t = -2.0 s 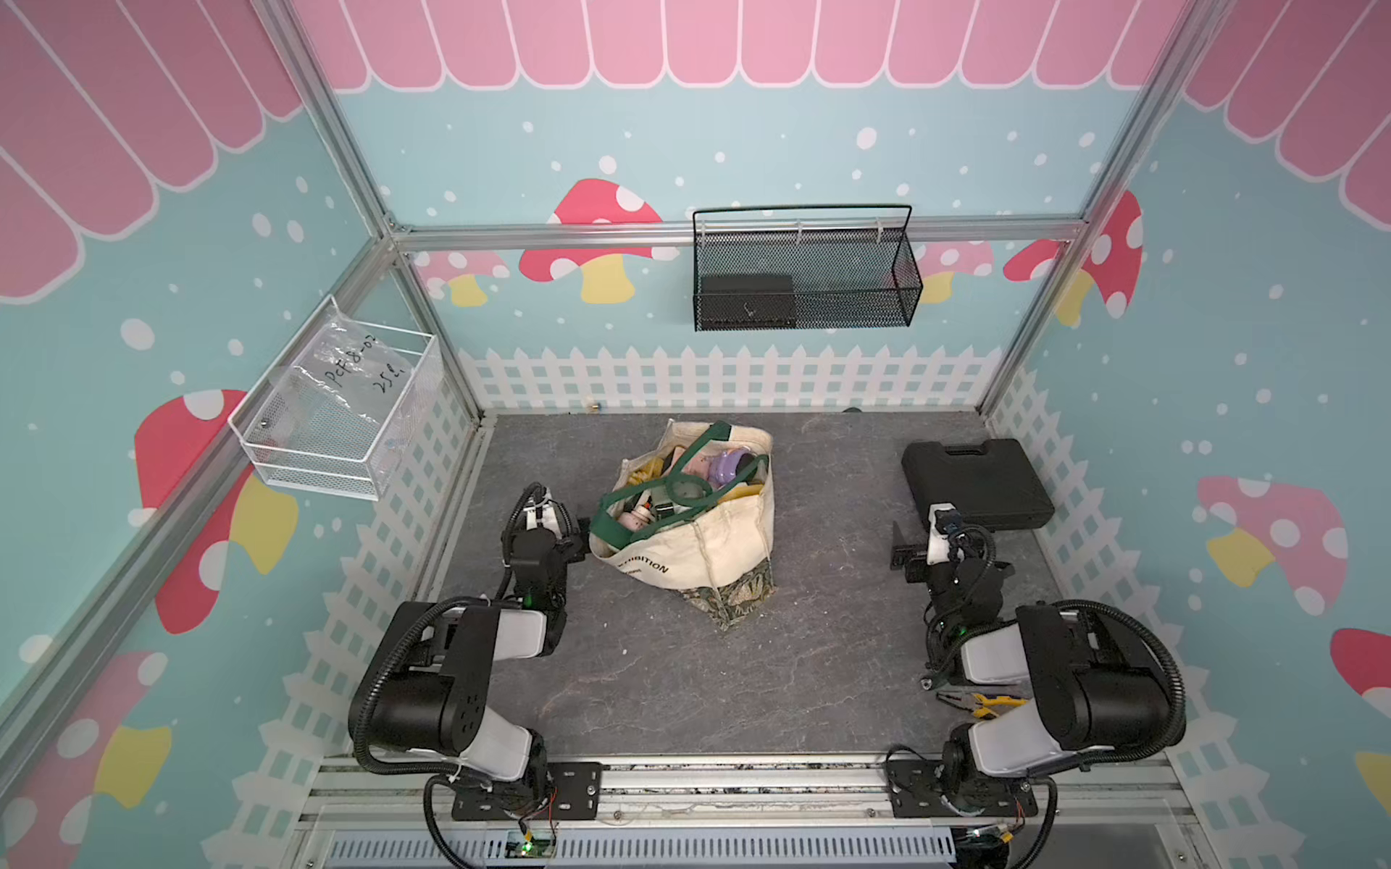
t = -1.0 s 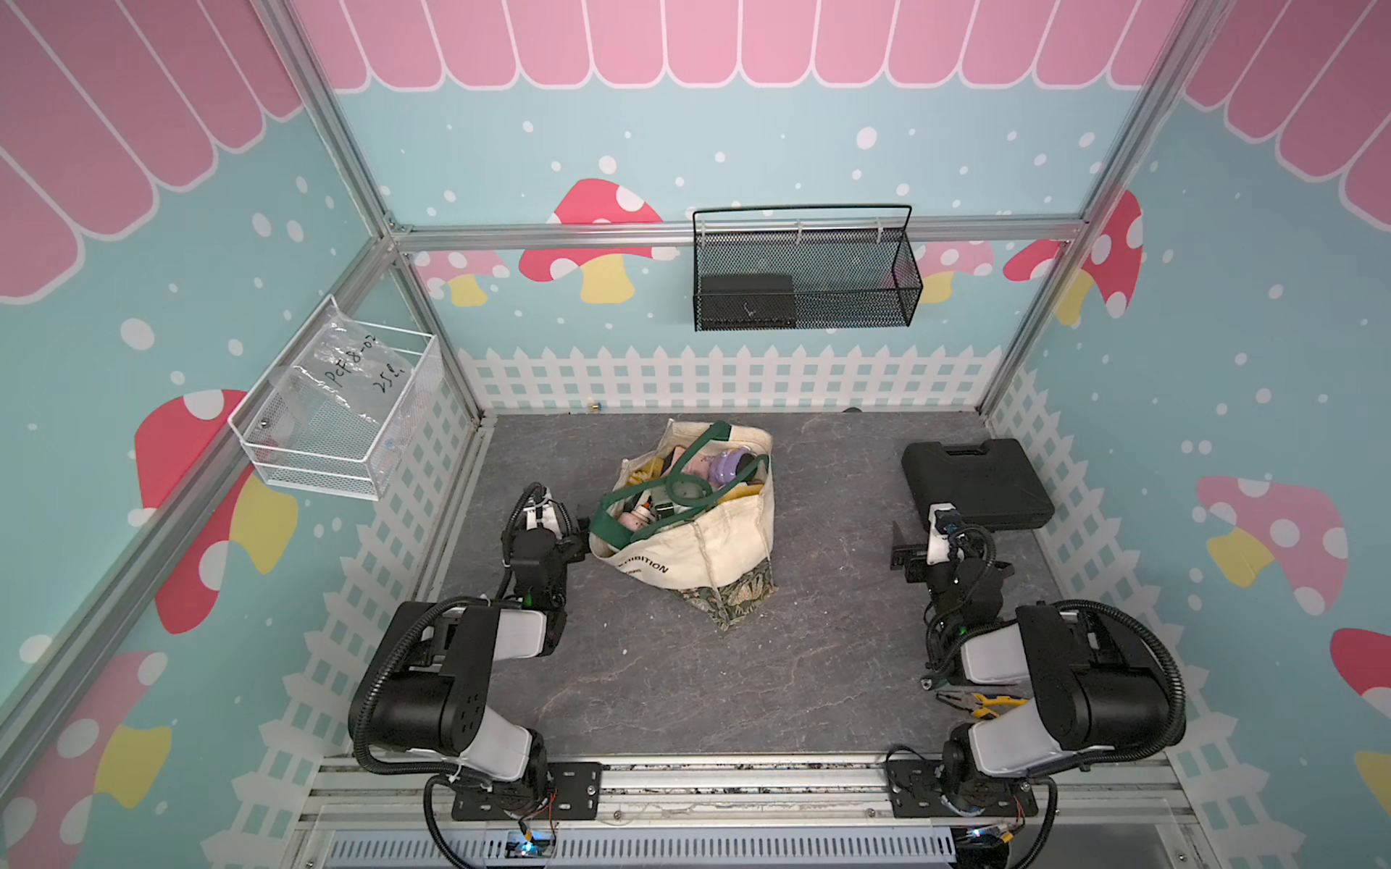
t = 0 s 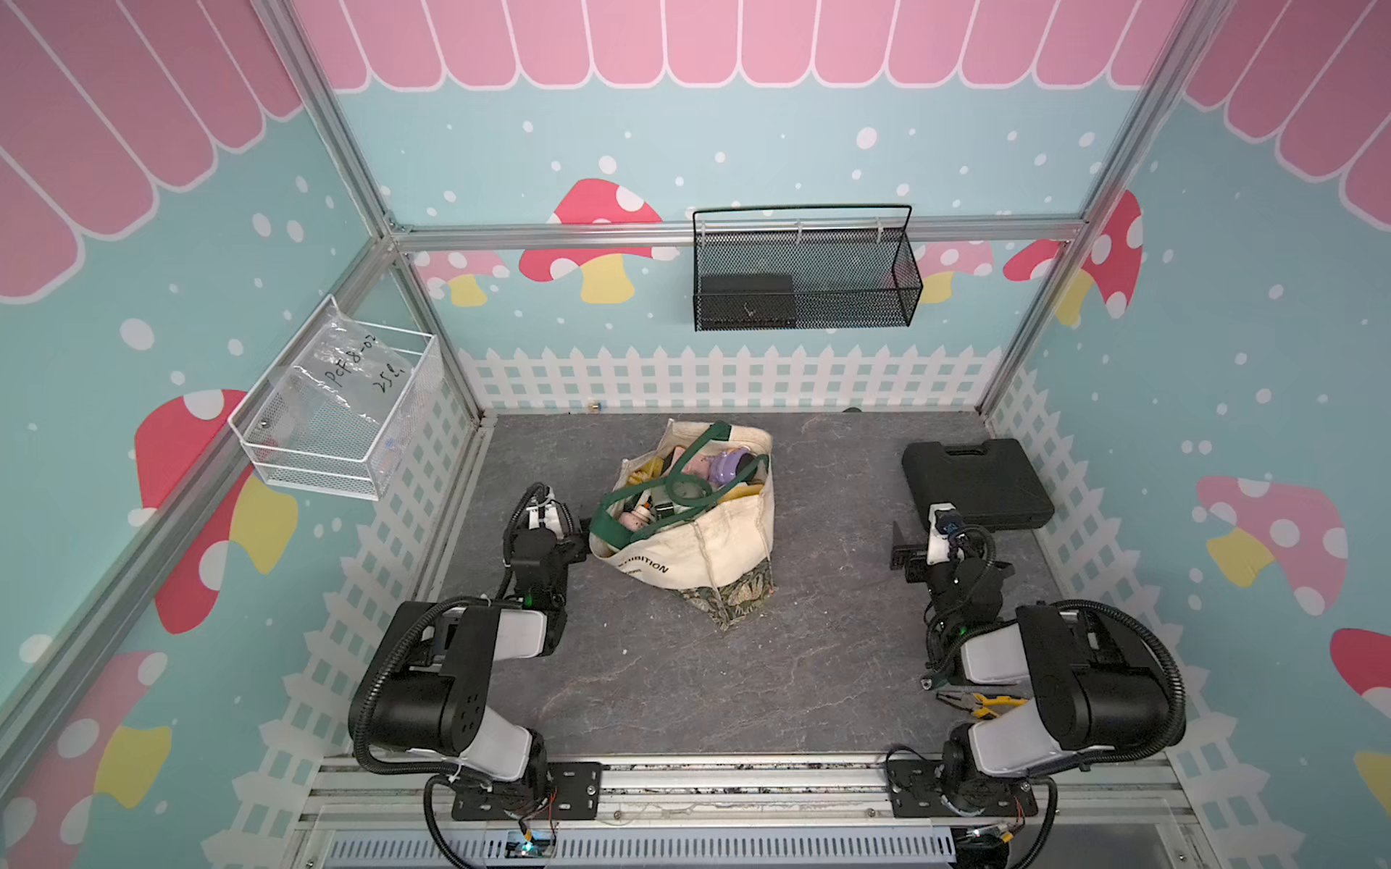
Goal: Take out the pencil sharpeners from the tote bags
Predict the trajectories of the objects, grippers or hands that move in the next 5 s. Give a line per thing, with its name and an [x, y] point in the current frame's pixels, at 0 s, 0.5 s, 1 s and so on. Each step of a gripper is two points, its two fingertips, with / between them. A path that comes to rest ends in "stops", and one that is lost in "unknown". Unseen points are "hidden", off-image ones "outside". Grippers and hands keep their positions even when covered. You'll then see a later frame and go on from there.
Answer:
cream tote bag with green handles: [689, 521] [689, 521] [689, 521] [689, 521] [690, 521] [693, 527] [695, 535] [697, 544] [700, 549] stops
green pencil sharpener: [682, 491] [682, 491] [682, 491] [682, 491] [682, 491] [684, 497] [686, 506] [688, 515] [691, 521] stops
beige pencil sharpener: [665, 517] [665, 517] [665, 517] [665, 517] [665, 517] [664, 521] [663, 528] [661, 535] [662, 540] stops
robot's left gripper: [531, 516]/[583, 509] [496, 511]/[551, 492] [506, 497]/[548, 467] [563, 522]/[597, 497] [565, 545]/[601, 520] [565, 552]/[600, 527] [565, 554]/[602, 531] [574, 557]/[609, 534] [593, 557]/[622, 536] [594, 537]/[623, 517] [589, 542]/[617, 524]
robot's right gripper: [896, 524]/[952, 521] [910, 512]/[970, 512] [925, 491]/[978, 498] [841, 422]/[872, 415] [745, 442]/[773, 434] [750, 446]/[758, 444] [766, 476]/[768, 475] [775, 505]/[776, 505] [779, 518]/[780, 517] stops

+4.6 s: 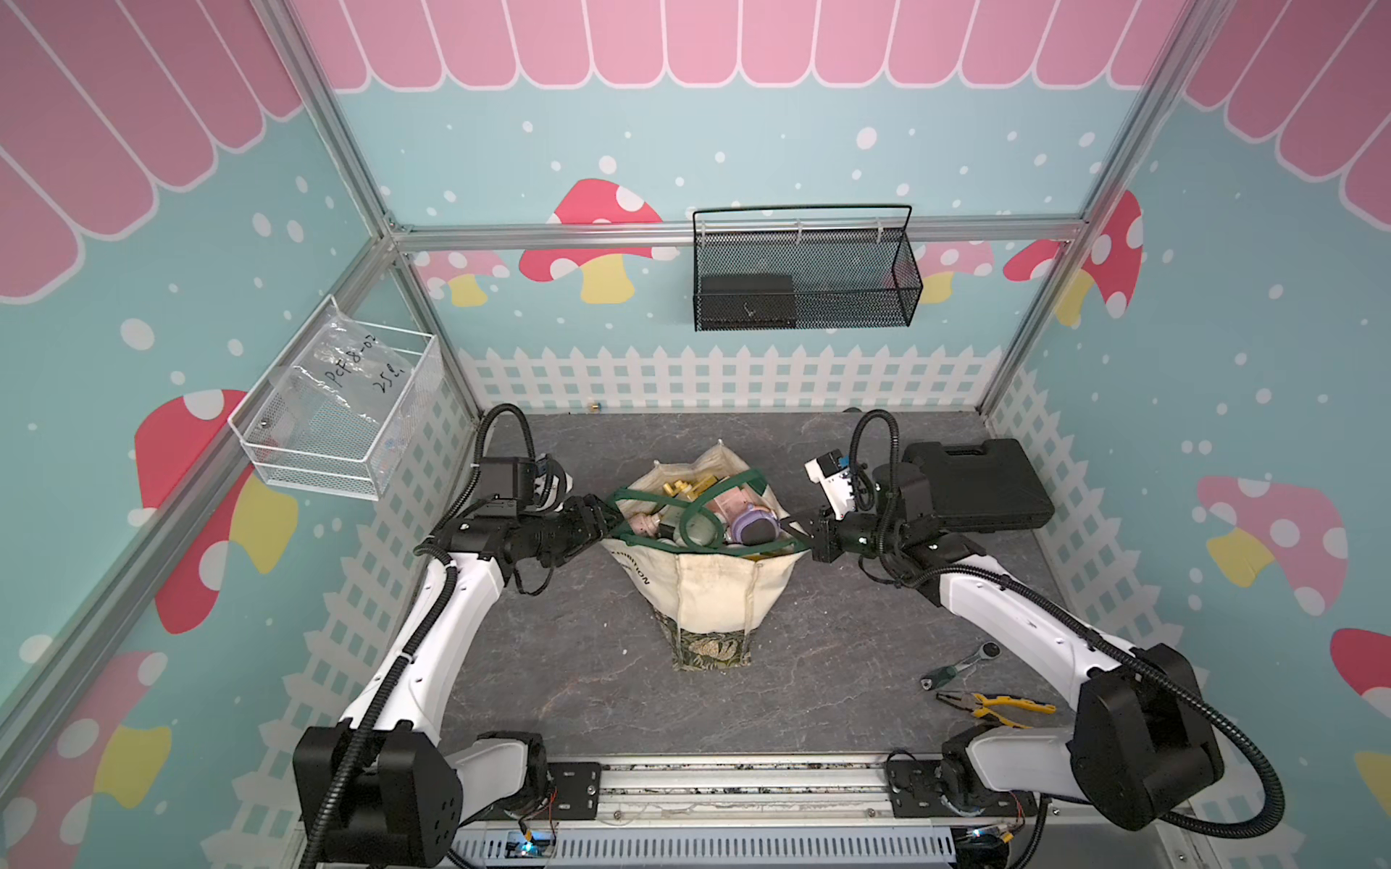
robot's left gripper: [595, 537]/[621, 519] [593, 541]/[613, 529] [608, 533]/[608, 533] [610, 532]/[610, 532] [610, 534]/[610, 534] [610, 534]/[610, 534] [608, 536]/[608, 536] [608, 537]/[608, 537] [608, 537]/[608, 537] [566, 520]/[593, 507] [647, 506]/[675, 494]
robot's right gripper: [781, 523]/[782, 523] [781, 524]/[782, 523] [785, 490]/[805, 478] [722, 483]/[742, 479] [697, 502]/[719, 501] [674, 488]/[692, 493] [749, 425]/[756, 425] [836, 460]/[851, 468] [857, 493]/[885, 498] [786, 492]/[812, 485] [782, 507]/[807, 500]

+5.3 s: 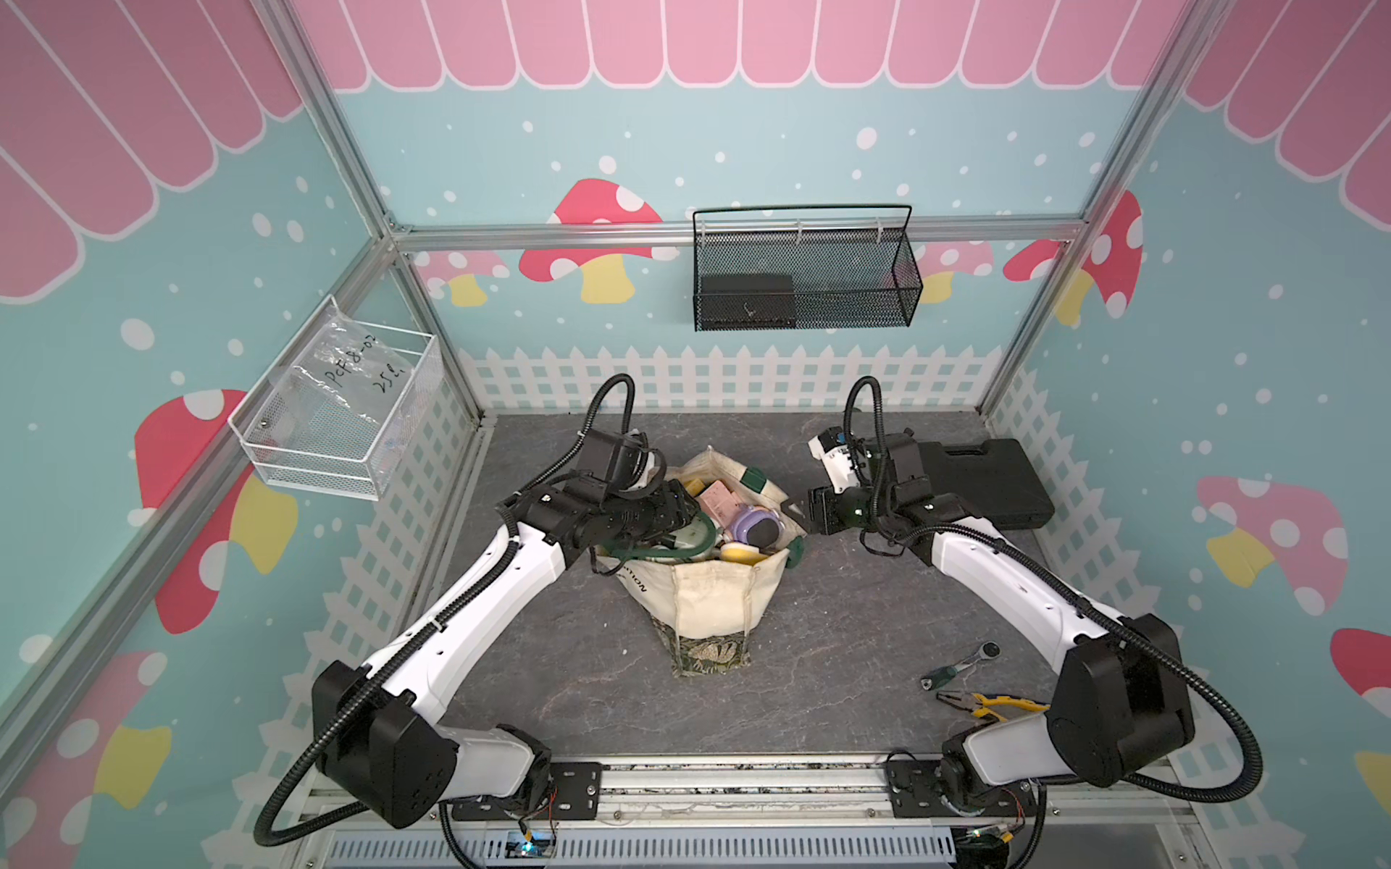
cream tote bag with green handles: [700, 558] [700, 558] [700, 558] [696, 558] [692, 558] [696, 558] [697, 558] [698, 558] [672, 560] [623, 564] [615, 555]
green pencil sharpener: [687, 532] [687, 532] [687, 532] [687, 532] [687, 532] [687, 532] [687, 532] [687, 532] [666, 539] [632, 556] [626, 553]
beige pencil sharpener: [658, 554] [658, 554] [658, 554] [658, 554] [658, 554] [658, 554] [658, 554] [658, 554] [637, 556] [600, 564] [594, 557]
robot's left gripper: [666, 524]/[699, 509] [688, 506]/[716, 491] [715, 492]/[727, 484] [676, 468]/[679, 466] [547, 532]/[553, 528] [491, 570]/[537, 543] [571, 547]/[605, 525] [592, 554]/[610, 543] [589, 523]/[589, 523] [572, 486]/[572, 486] [584, 474]/[584, 474]
robot's right gripper: [782, 507]/[806, 500] [781, 506]/[805, 500] [781, 510]/[805, 504] [781, 512]/[805, 506] [781, 512]/[804, 506] [781, 512]/[804, 506] [782, 510]/[805, 503] [780, 518]/[801, 512] [757, 536]/[759, 535] [686, 584]/[697, 575] [692, 552]/[710, 527]

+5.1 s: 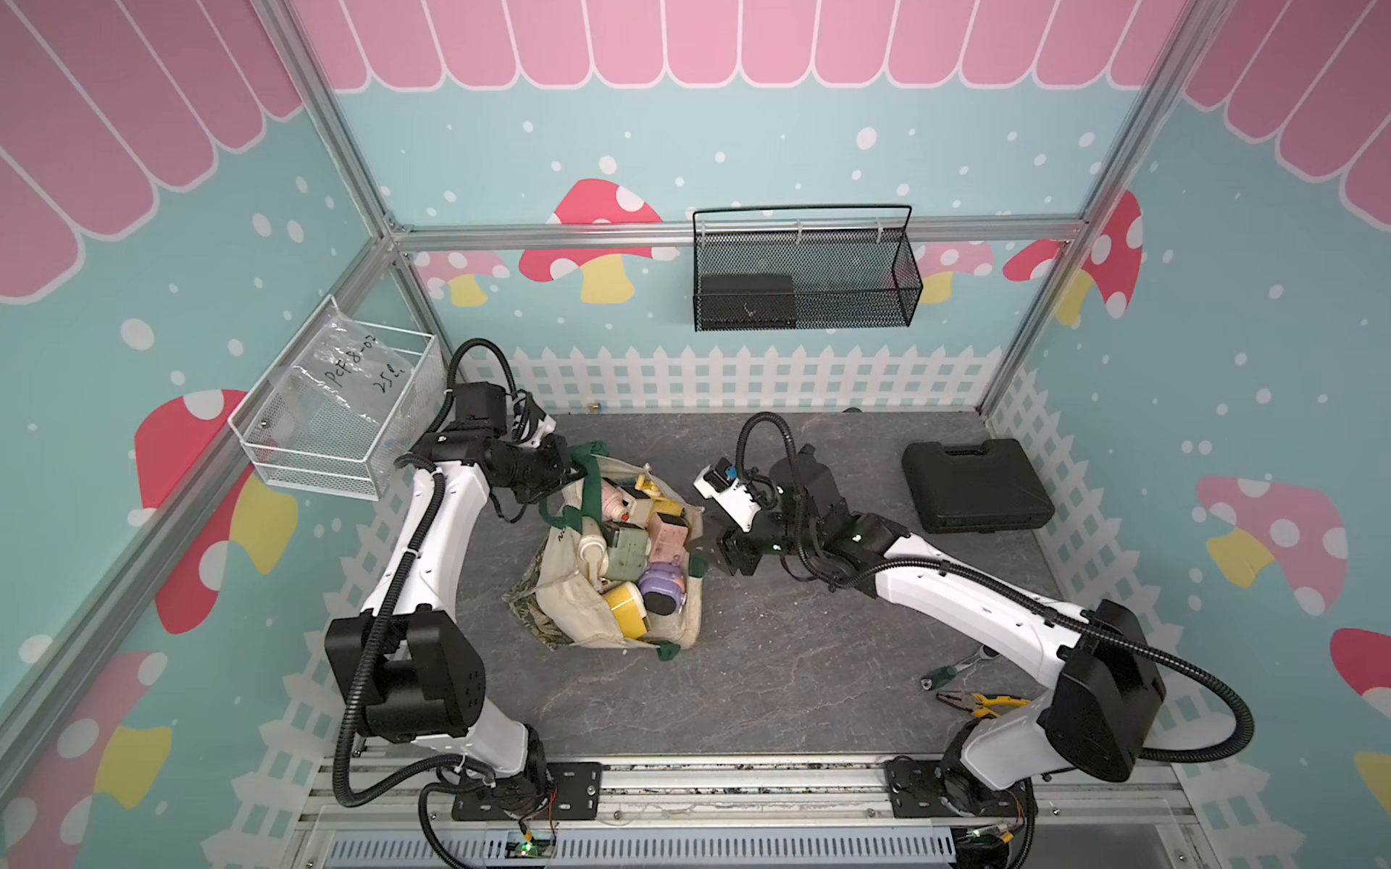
green pencil sharpener: [626, 552] [624, 552] [624, 552] [622, 550] [623, 543] [641, 511] [644, 502] [640, 499] [648, 498] [673, 484] [702, 467]
beige pencil sharpener: [593, 556] [590, 553] [586, 550] [583, 550] [586, 543] [613, 531] stops
robot's right gripper: [686, 546]/[703, 519] [624, 546]/[636, 508] [618, 584]/[627, 543] [594, 570]/[610, 525] [590, 557]/[608, 515] [643, 519]/[664, 485] [645, 525]/[670, 492] [650, 526]/[672, 500] [643, 519]/[662, 494] [670, 496]/[691, 468] [748, 474]/[772, 464]

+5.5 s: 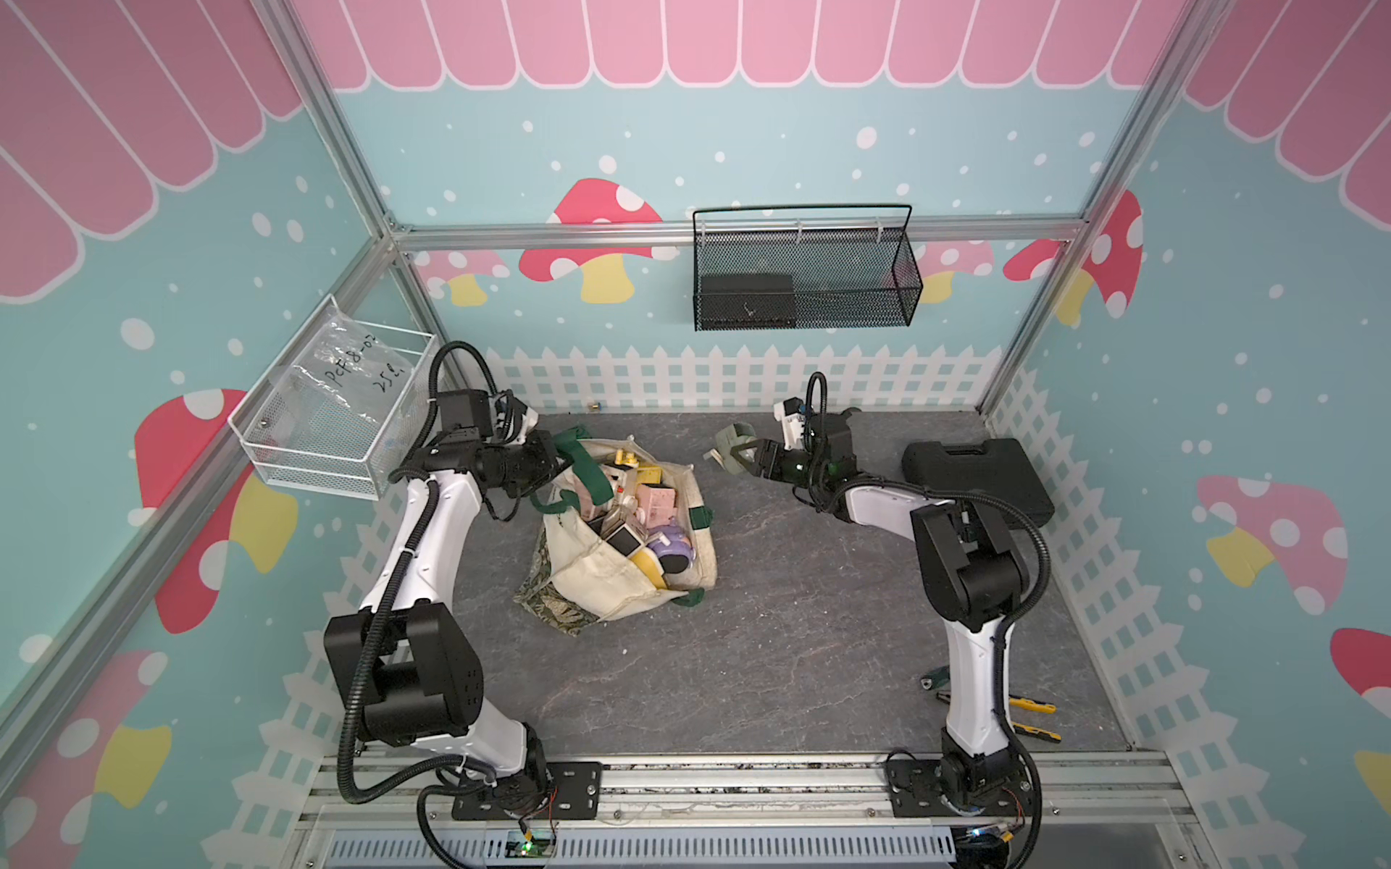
beige pencil sharpener: [622, 537] [622, 537] [622, 537] [622, 537] [622, 537] [622, 537] [621, 539] [616, 552] [614, 557] stops
robot's left gripper: [571, 461]/[571, 461] [571, 461]/[571, 461] [571, 461]/[571, 461] [571, 461]/[571, 461] [571, 461]/[571, 461] [571, 461]/[571, 461] [573, 461]/[573, 461] [585, 456]/[585, 456] [602, 465]/[602, 465] stops
robot's right gripper: [734, 451]/[750, 455] [723, 455]/[737, 463] [721, 463]/[734, 474] [722, 465]/[741, 478] [748, 475]/[773, 485] [704, 477]/[729, 466] [689, 497]/[704, 489] [693, 534]/[694, 533] [688, 580]/[694, 571] [689, 539]/[705, 515] [609, 565]/[635, 536]

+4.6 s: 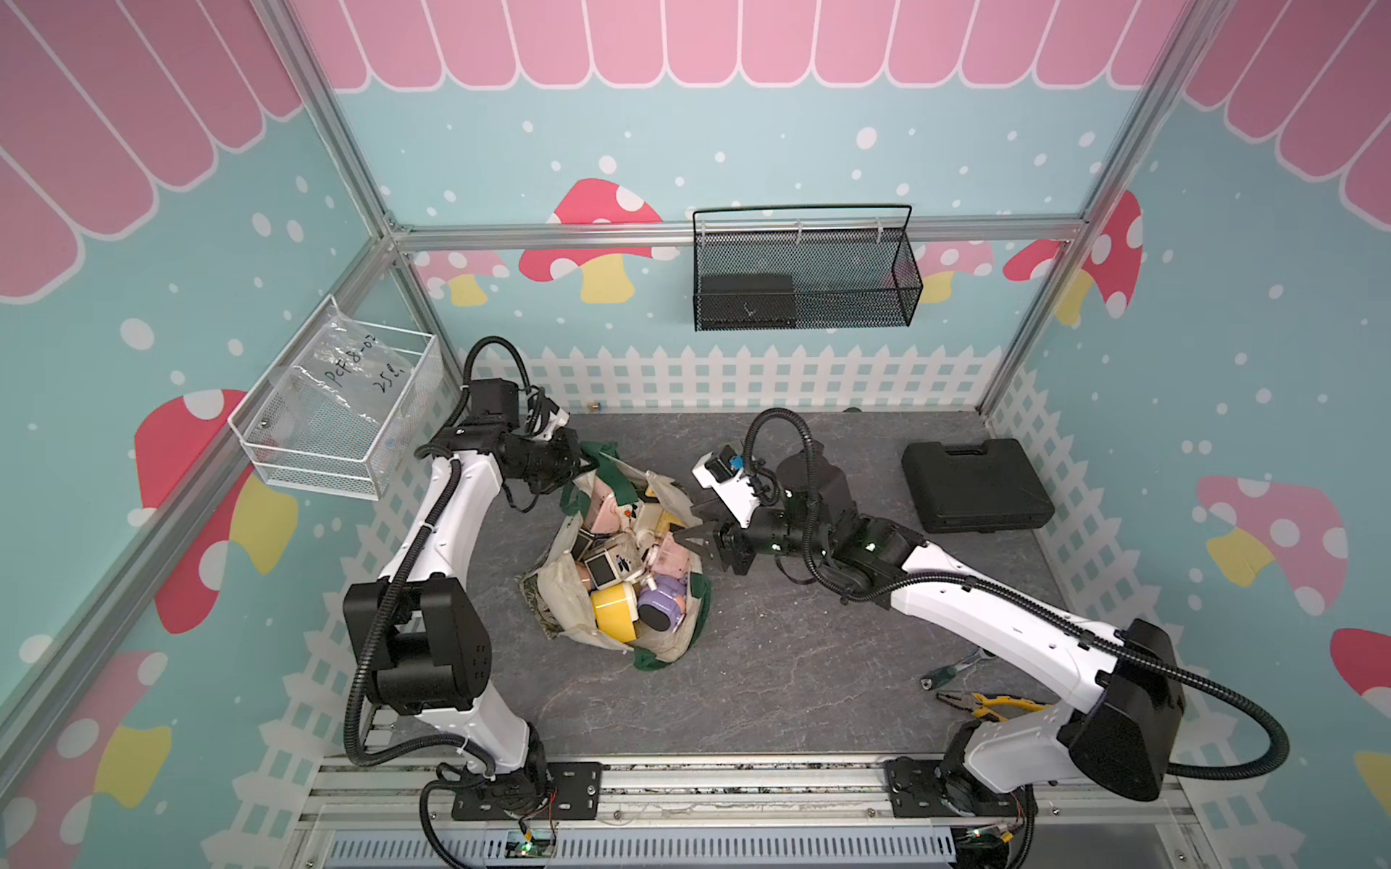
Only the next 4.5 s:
beige pencil sharpener: [613, 563] [611, 563] [610, 563] [609, 562] [610, 560] [609, 558] [605, 554] [610, 543] [634, 524] [730, 480]
robot's right gripper: [675, 537]/[691, 514] [603, 566]/[630, 538] [583, 587]/[621, 547] [598, 580]/[629, 548] [621, 573]/[648, 546] [603, 571]/[639, 535] [606, 573]/[639, 540] [618, 564]/[637, 543] [620, 550]/[639, 527] [719, 491]/[739, 477]

